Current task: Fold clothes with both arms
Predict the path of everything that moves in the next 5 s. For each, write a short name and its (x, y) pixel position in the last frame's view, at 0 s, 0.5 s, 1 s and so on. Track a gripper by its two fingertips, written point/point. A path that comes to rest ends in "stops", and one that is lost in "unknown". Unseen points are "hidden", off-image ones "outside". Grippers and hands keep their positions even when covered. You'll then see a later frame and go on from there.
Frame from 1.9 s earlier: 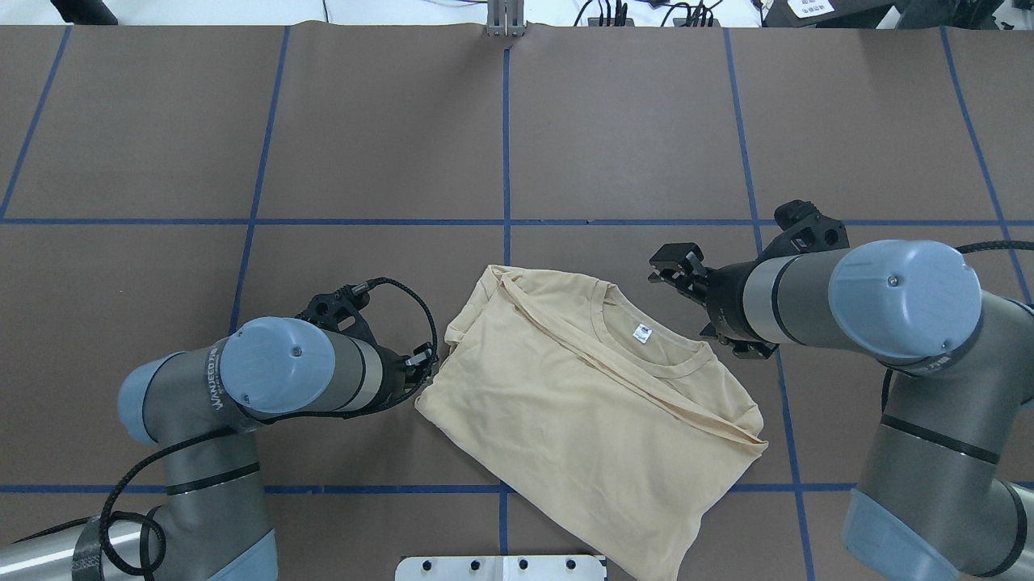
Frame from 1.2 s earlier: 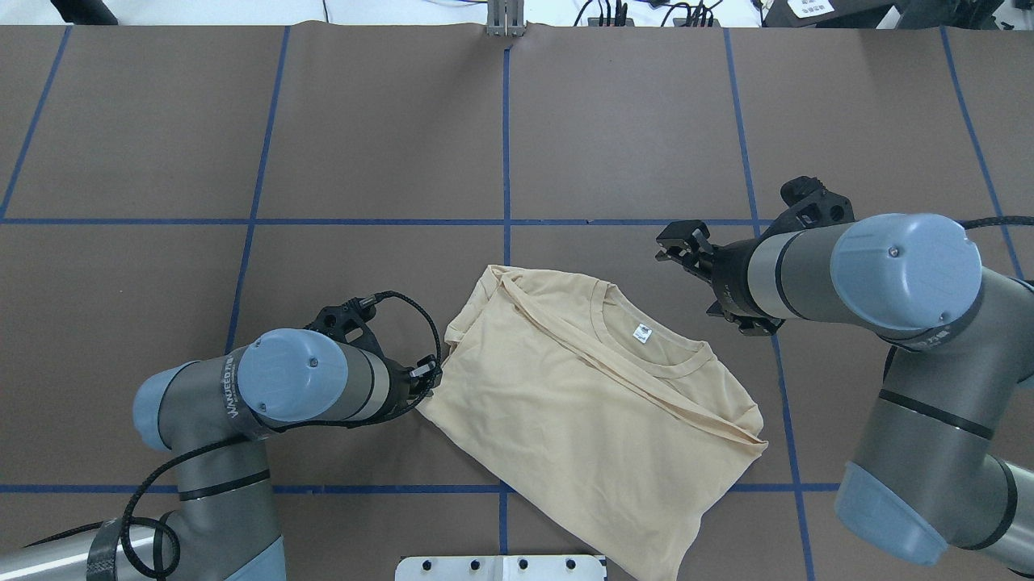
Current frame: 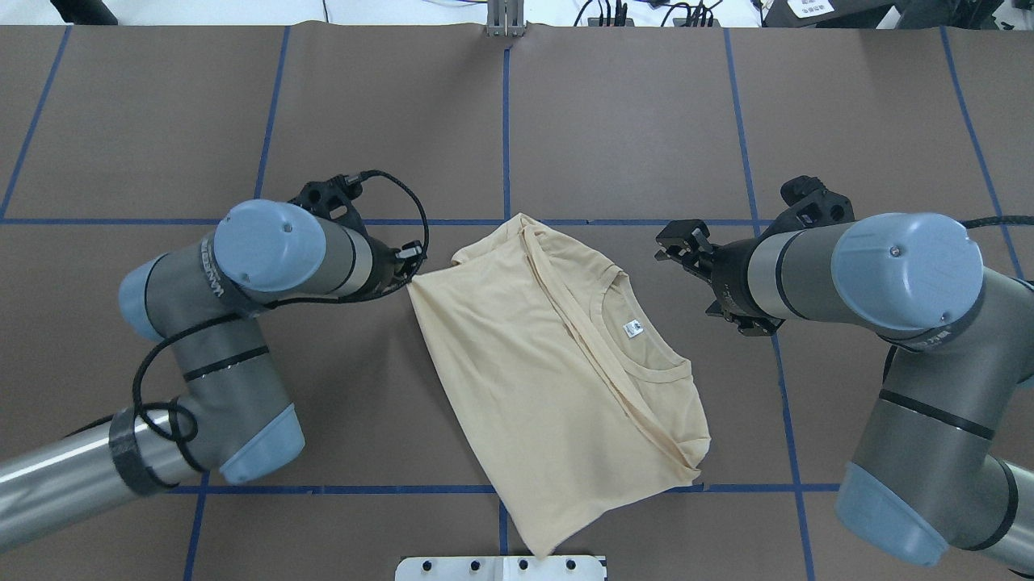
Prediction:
cream T-shirt: (559, 379) (523, 346) (491, 316) stops
robot's left gripper: (408, 275)/(408, 275) (407, 141)/(410, 140) (378, 143)/(402, 130) (343, 158)/(369, 146) (341, 160)/(366, 147) (340, 161)/(365, 148) (339, 169)/(365, 155) (361, 284)/(385, 266) (383, 422)/(407, 403) (378, 452)/(404, 432) (380, 455)/(402, 437)
robot's right gripper: (662, 255)/(709, 305) (636, 252)/(682, 302) (573, 327)/(623, 369) (554, 407)/(606, 442) (542, 414)/(588, 453) (545, 419)/(569, 442) (556, 421)/(557, 422) stops

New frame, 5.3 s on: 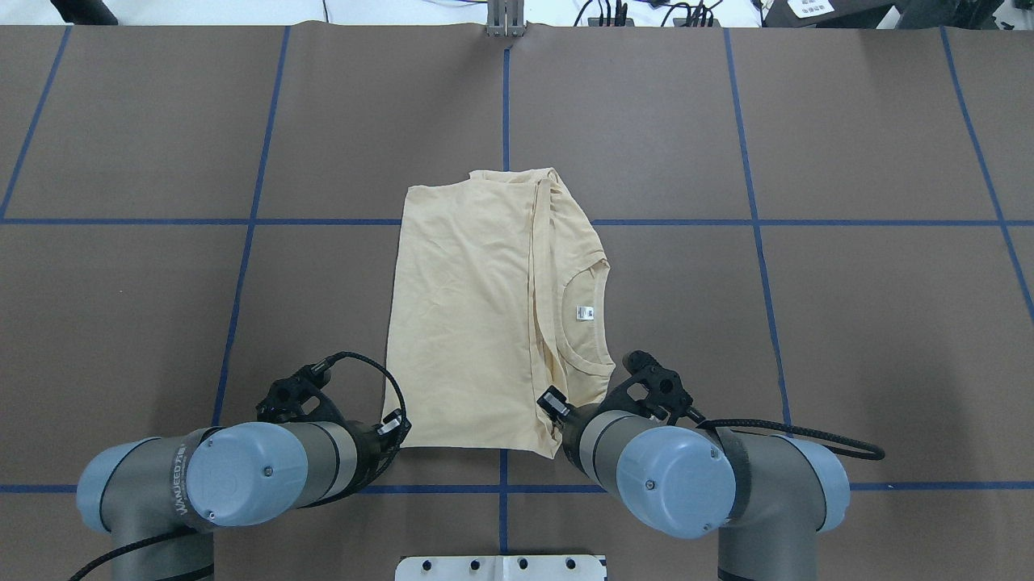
cream T-shirt: (491, 316) (494, 310) (498, 303) (501, 297) (502, 274) (501, 257) (502, 244) stops
robot's left gripper: (392, 447)/(396, 444) (400, 441)/(401, 441) (410, 428)/(411, 428) (414, 361)/(414, 360) (403, 236)/(403, 235) (400, 192)/(400, 192) (393, 176)/(403, 159) (369, 166)/(398, 120) (336, 143)/(376, 102) (160, 125)/(221, 115) outside
robot's right gripper: (560, 419)/(561, 420) (560, 418)/(561, 419) (566, 417)/(567, 419) (576, 369)/(576, 371) (577, 272)/(577, 273) (561, 206)/(561, 208) (547, 160)/(548, 163) (556, 101)/(573, 143) (633, 68)/(667, 114) (855, 69)/(908, 94) outside

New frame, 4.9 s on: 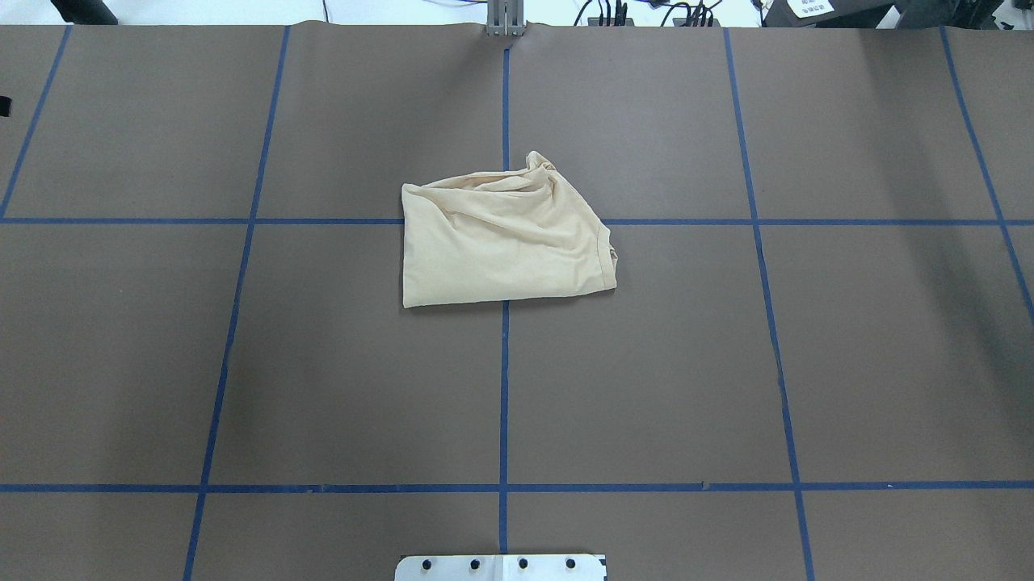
robot's left gripper: outside/(12, 109) outside outside outside outside outside outside outside outside outside outside

